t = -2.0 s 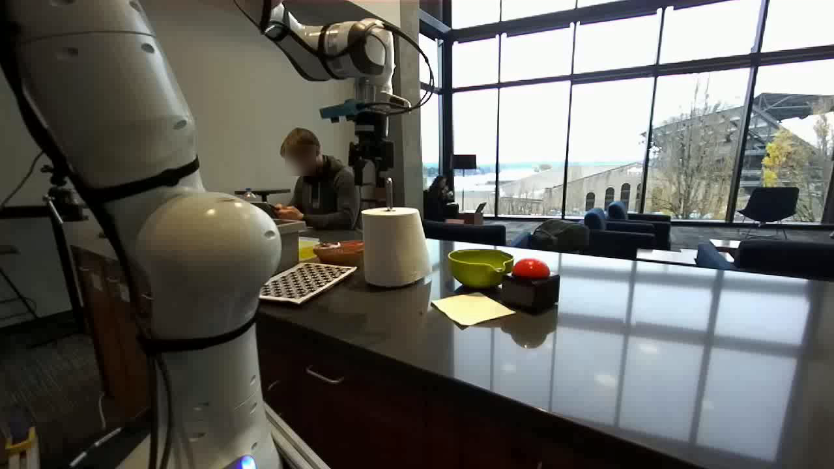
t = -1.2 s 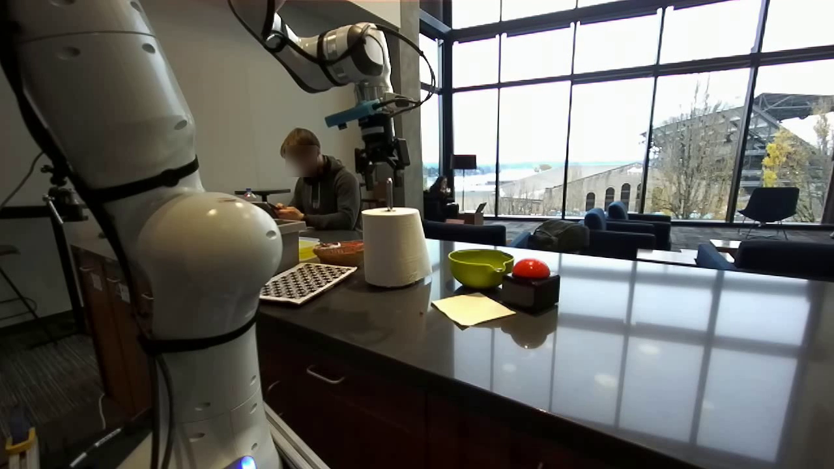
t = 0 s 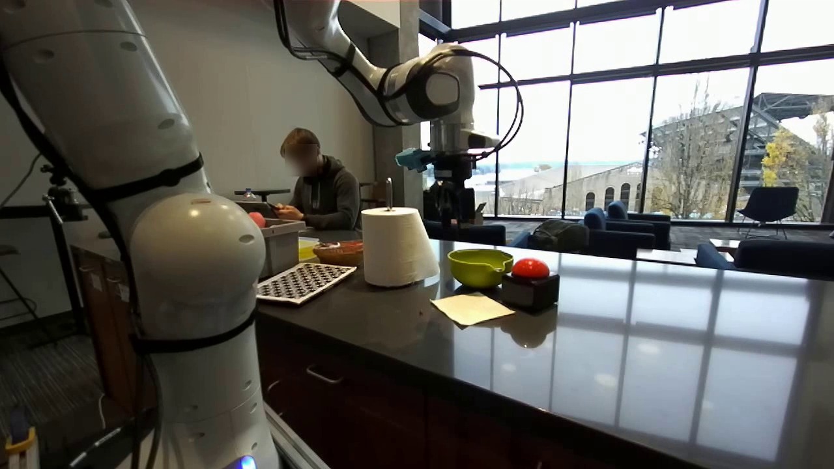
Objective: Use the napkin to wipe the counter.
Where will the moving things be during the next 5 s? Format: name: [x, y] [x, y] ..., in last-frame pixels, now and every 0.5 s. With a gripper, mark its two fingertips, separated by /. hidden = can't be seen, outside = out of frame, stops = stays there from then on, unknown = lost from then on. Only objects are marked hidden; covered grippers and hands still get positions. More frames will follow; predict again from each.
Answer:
robot gripper: [455, 240]/[446, 233] [463, 263]/[453, 253] [463, 268]/[453, 257] [469, 273]/[460, 262] [487, 294]/[477, 281] [495, 312]/[485, 297] [490, 314]/[481, 298] [485, 316]/[477, 298] [483, 319]/[476, 300] [486, 323]/[478, 304] [486, 325]/[479, 306]

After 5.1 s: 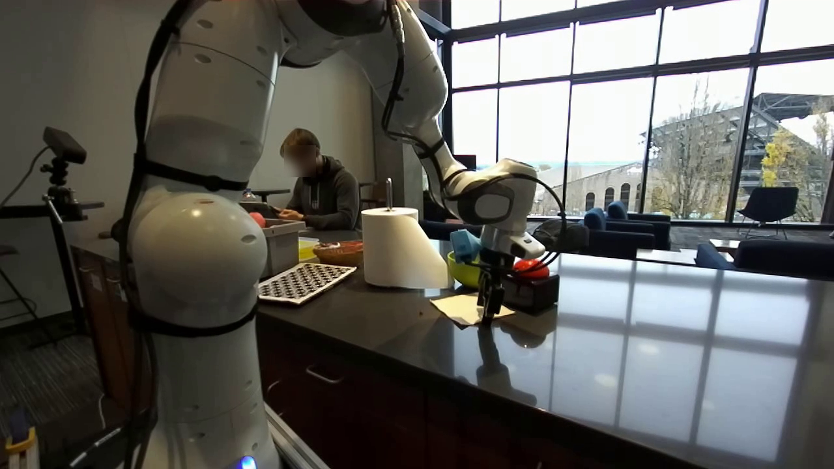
robot gripper: [486, 326]/[480, 306] [486, 326]/[482, 309] [490, 319]/[488, 310] [492, 314]/[491, 308] [489, 311]/[482, 302] [480, 304]/[467, 290] [478, 306]/[464, 290] [480, 312]/[465, 295] [481, 318]/[467, 299] stops

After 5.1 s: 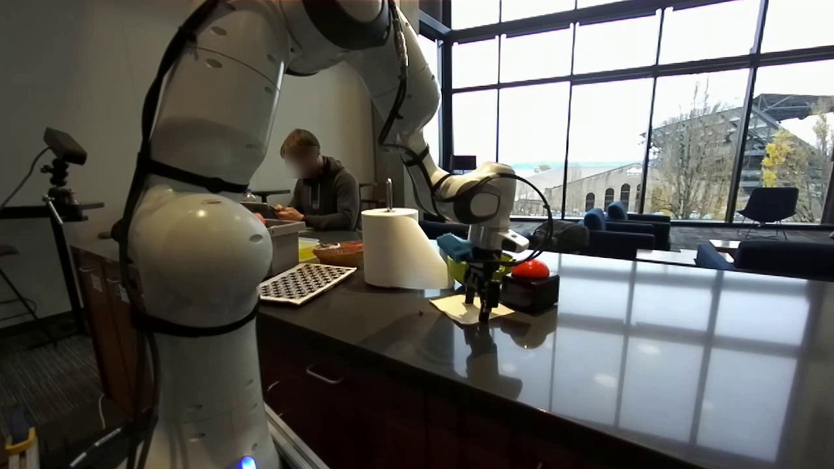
white paper napkin: [472, 309] [473, 308] [474, 307] [476, 306] [477, 305] [475, 306] [469, 307] [460, 310] [451, 312] [443, 312] [437, 310]
robot gripper: [483, 322]/[469, 304] [485, 319]/[469, 305] [484, 316]/[472, 306] [483, 313]/[476, 307] [482, 310]/[479, 308] [480, 311]/[478, 308] [475, 313]/[472, 310] [466, 315]/[463, 313] [457, 317]/[454, 316] [450, 317]/[447, 316] [443, 315]/[440, 314]

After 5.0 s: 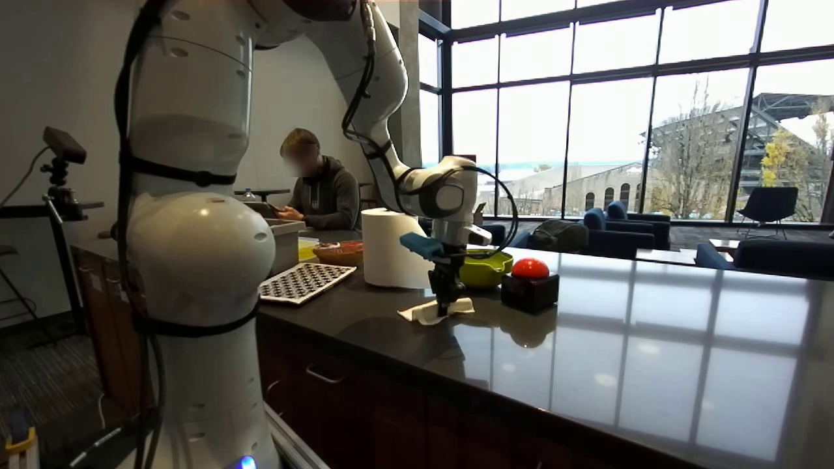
white paper napkin: [437, 310] [438, 310] [438, 310] [441, 305] [439, 298] [437, 292] [431, 279] [421, 275] [412, 286] [407, 301] [414, 309]
robot gripper: [443, 315]/[440, 314] [443, 315]/[440, 314] [443, 316]/[440, 314] [445, 308]/[443, 307] [443, 297]/[441, 296] [441, 287]/[438, 285] [436, 271]/[433, 270] [422, 266]/[419, 265] [413, 282]/[410, 280] [413, 306]/[410, 305] [422, 317]/[419, 316]

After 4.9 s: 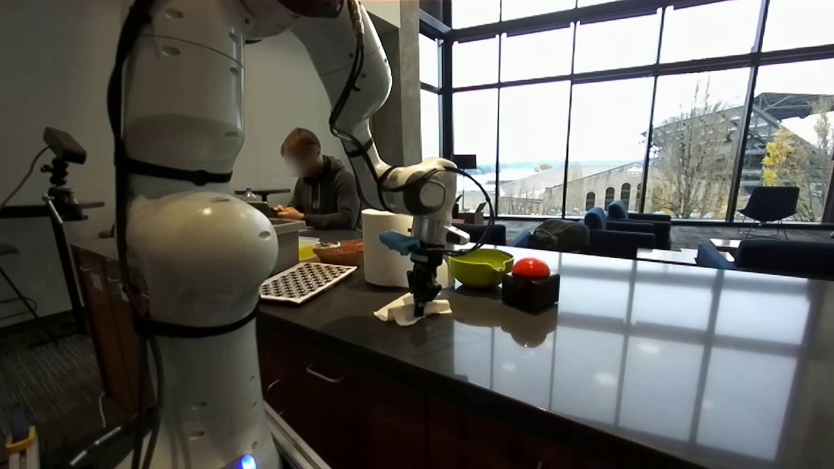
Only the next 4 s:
white paper napkin: [412, 309] [428, 311] [446, 314] [464, 315] [469, 314] [463, 312] [440, 305] [436, 304] [450, 307]
robot gripper: [420, 317]/[417, 315] [435, 319]/[432, 318] [452, 322]/[449, 321] [468, 324]/[466, 323] [473, 323]/[470, 321] [467, 319]/[464, 318] [447, 313]/[444, 311] [441, 312]/[439, 310] [456, 314]/[453, 313]

